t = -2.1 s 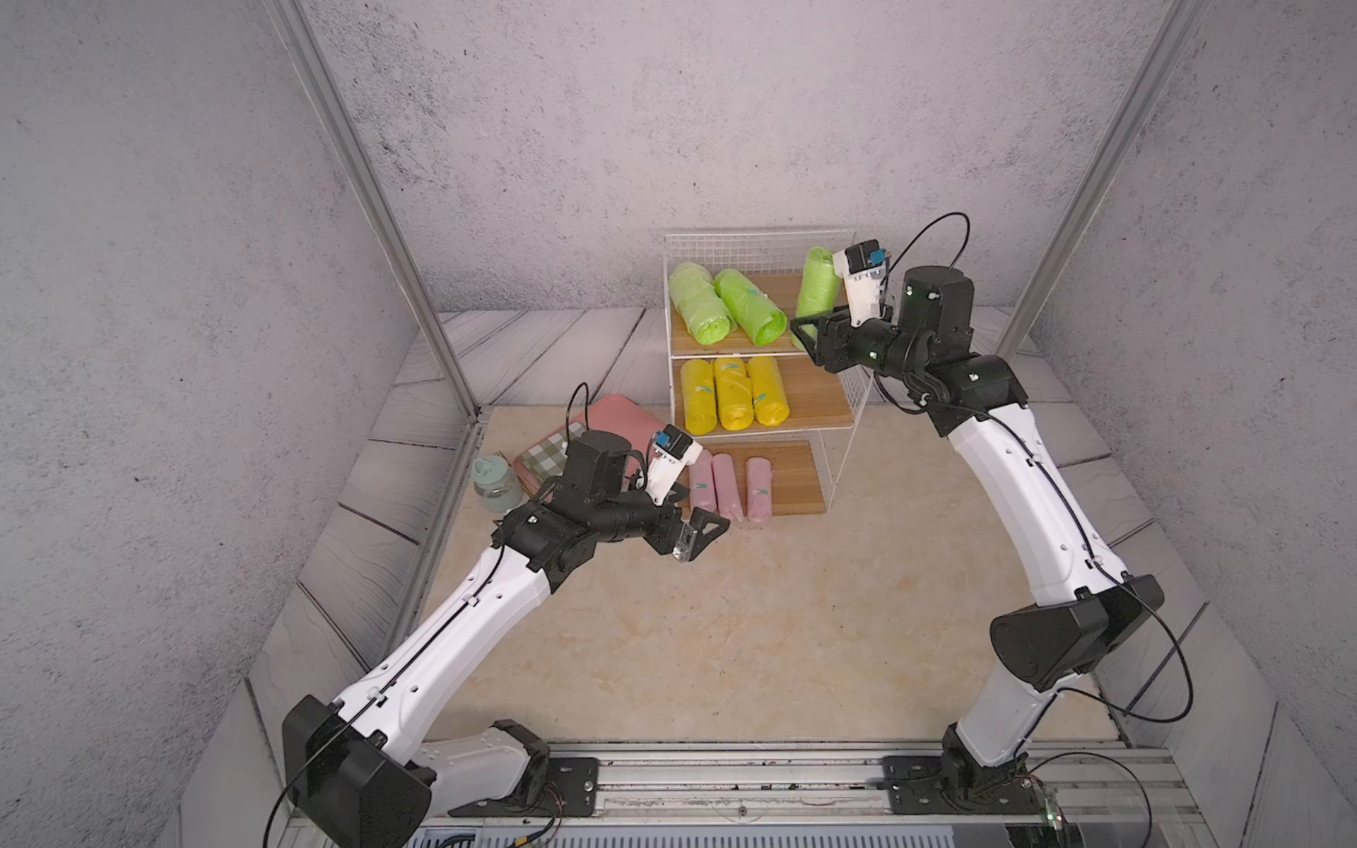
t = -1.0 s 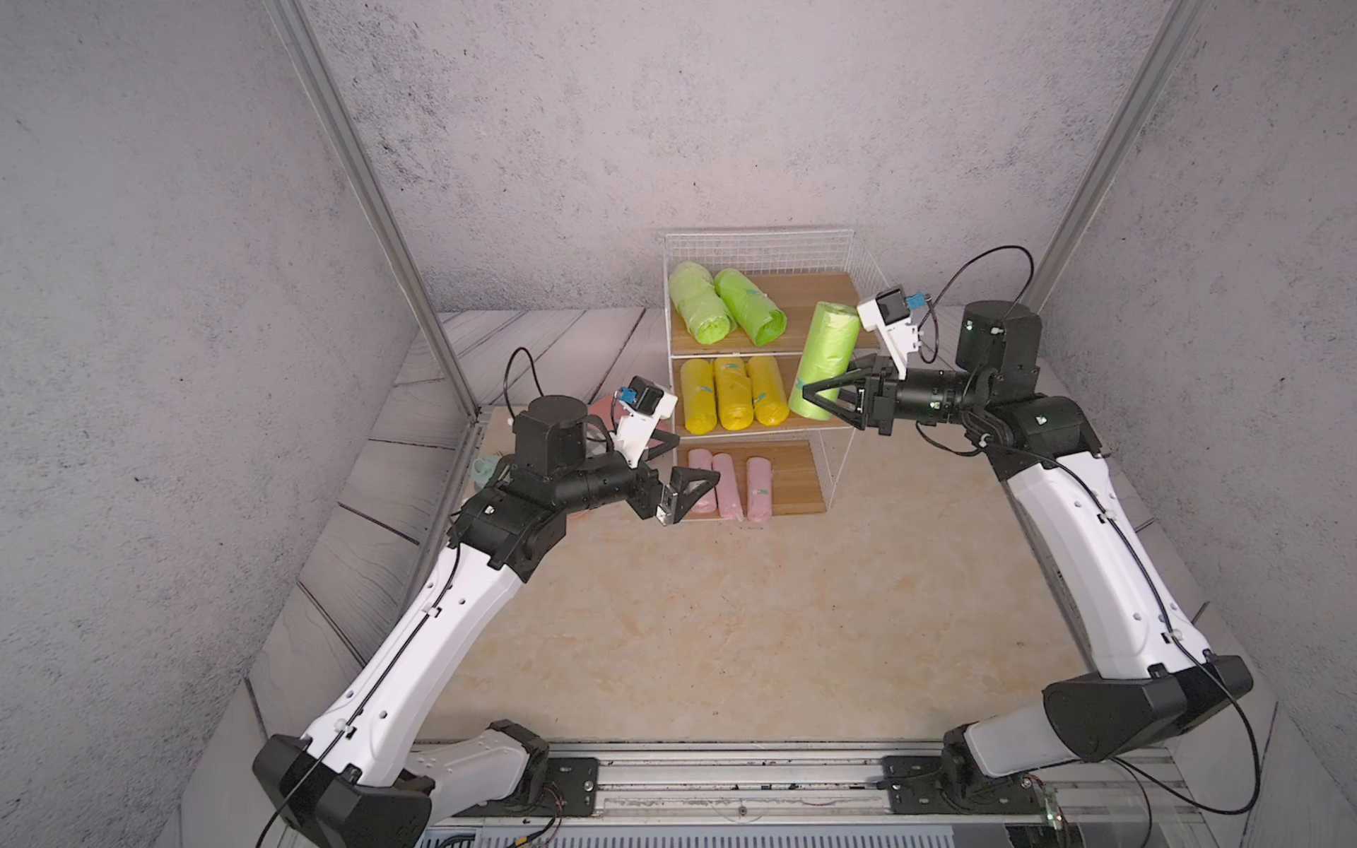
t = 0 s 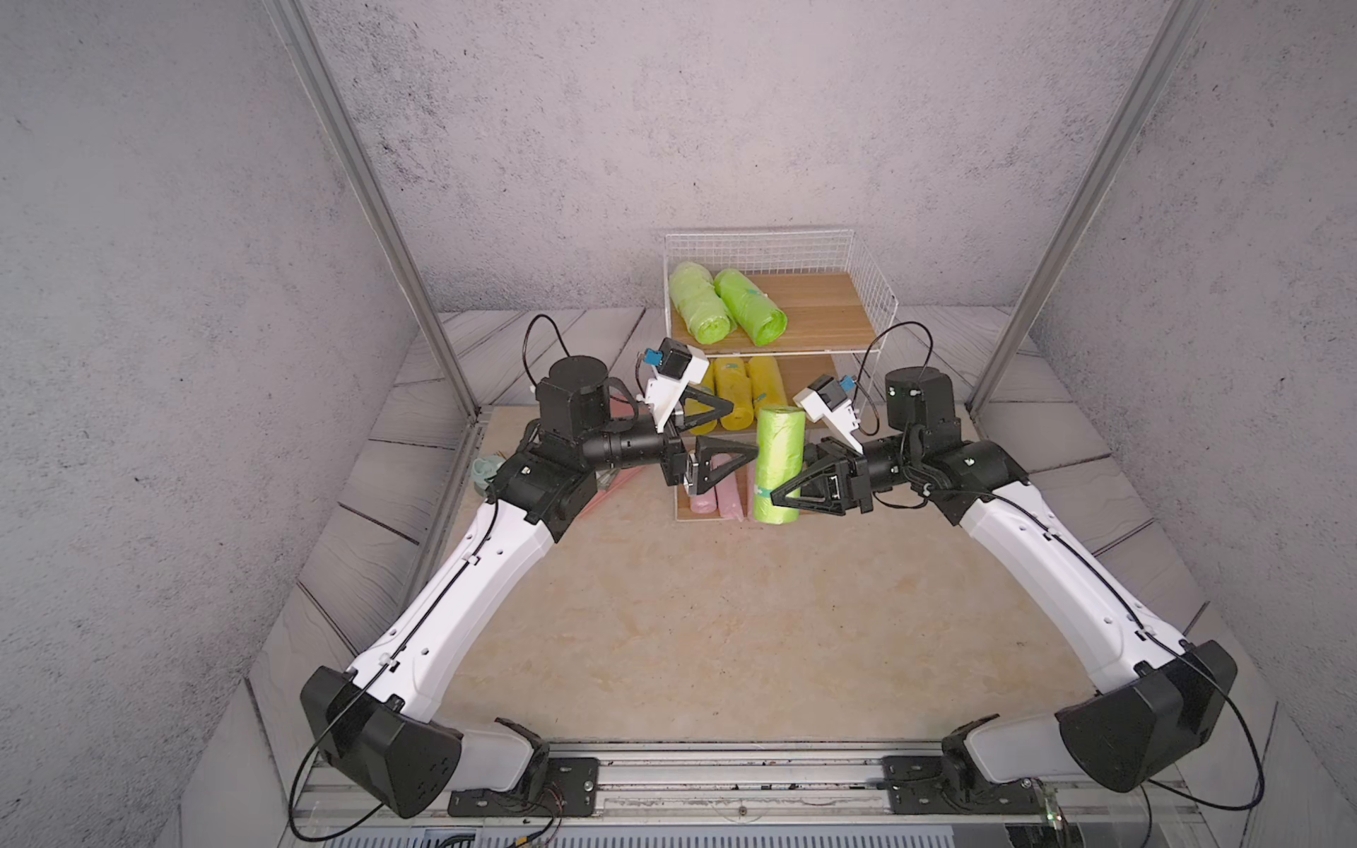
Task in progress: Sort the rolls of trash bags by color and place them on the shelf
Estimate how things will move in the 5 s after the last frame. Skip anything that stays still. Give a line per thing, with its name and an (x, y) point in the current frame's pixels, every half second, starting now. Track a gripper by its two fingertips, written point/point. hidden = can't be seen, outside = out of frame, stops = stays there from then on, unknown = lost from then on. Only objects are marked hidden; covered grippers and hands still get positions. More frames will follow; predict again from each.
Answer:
green trash bag roll: (778, 466) (757, 475) (755, 475) (753, 475) (736, 460) (733, 443) (730, 429) (728, 427) (749, 410) (791, 349) (808, 301)
robot's left gripper: (732, 407)/(757, 451) (748, 421)/(766, 469) (757, 438)/(767, 465) (760, 449)/(765, 459) (737, 433)/(745, 443) (731, 414)/(739, 424) (729, 400)/(736, 412) (727, 401)/(734, 412) (714, 396)/(741, 434) (695, 408)/(731, 452) (677, 442)/(718, 479)
robot's right gripper: (772, 498)/(763, 488) (752, 508)/(744, 498) (748, 509)/(741, 498) (745, 509)/(739, 494) (745, 495)/(745, 469) (748, 462)/(745, 436) (744, 453)/(738, 432) (741, 452)/(736, 440) (749, 451)/(748, 440) (799, 377)/(810, 365) (804, 325)/(823, 319)

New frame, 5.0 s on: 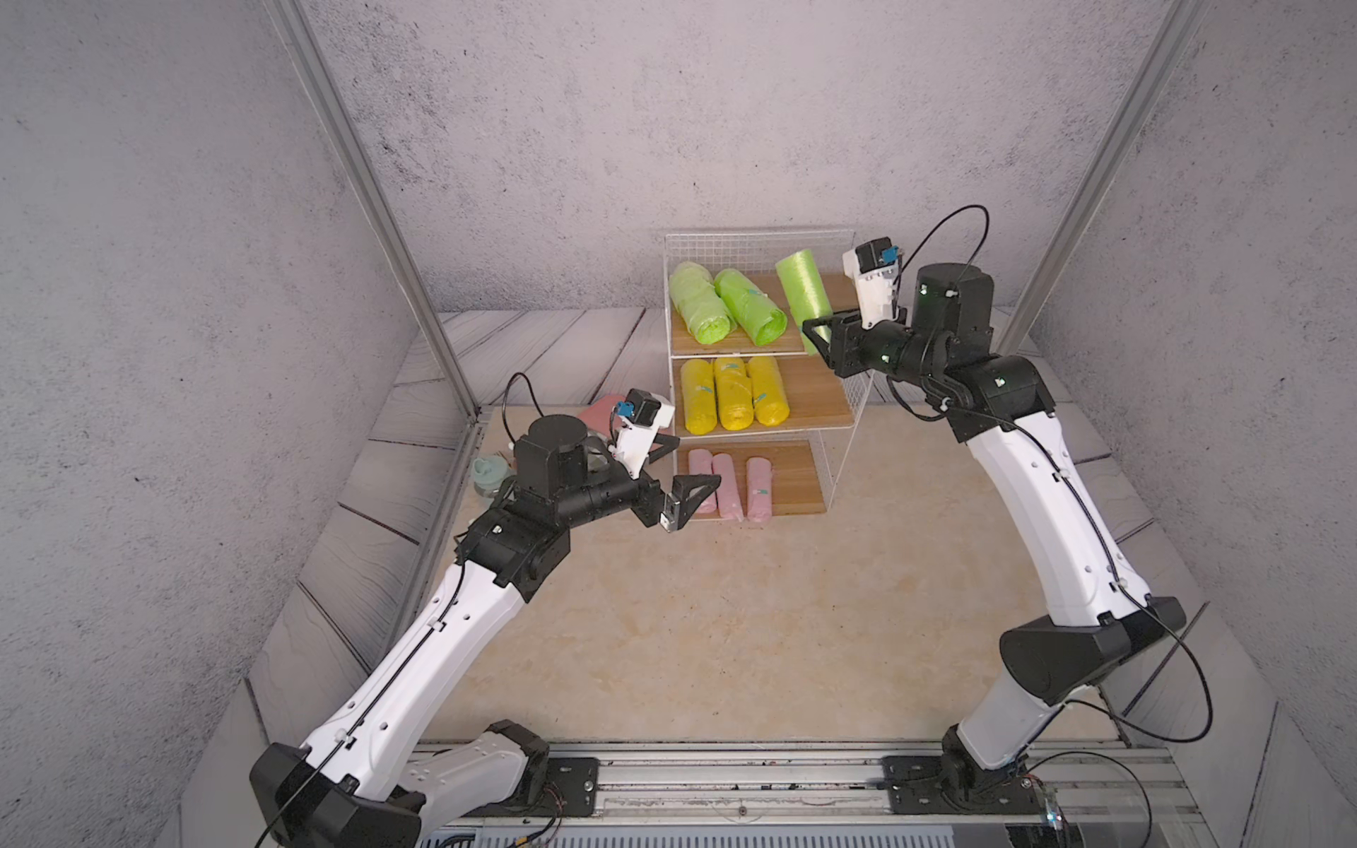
robot's left gripper: (677, 442)/(718, 479) (668, 464)/(710, 498) (666, 464)/(709, 499) (662, 462)/(706, 496) (659, 460)/(704, 493) (652, 456)/(699, 488) (597, 436)/(657, 456) (503, 469)/(564, 461) (475, 510)/(531, 494) (487, 526)/(541, 512) (504, 527)/(556, 517)
robot's right gripper: (804, 325)/(823, 319) (798, 308)/(819, 303) (788, 316)/(817, 310) (779, 320)/(818, 312) (790, 318)/(836, 307) (819, 312)/(871, 292) (885, 350)/(957, 329) (945, 427)/(1012, 436) (924, 496)/(980, 512) (905, 510)/(958, 521) (890, 516)/(941, 521)

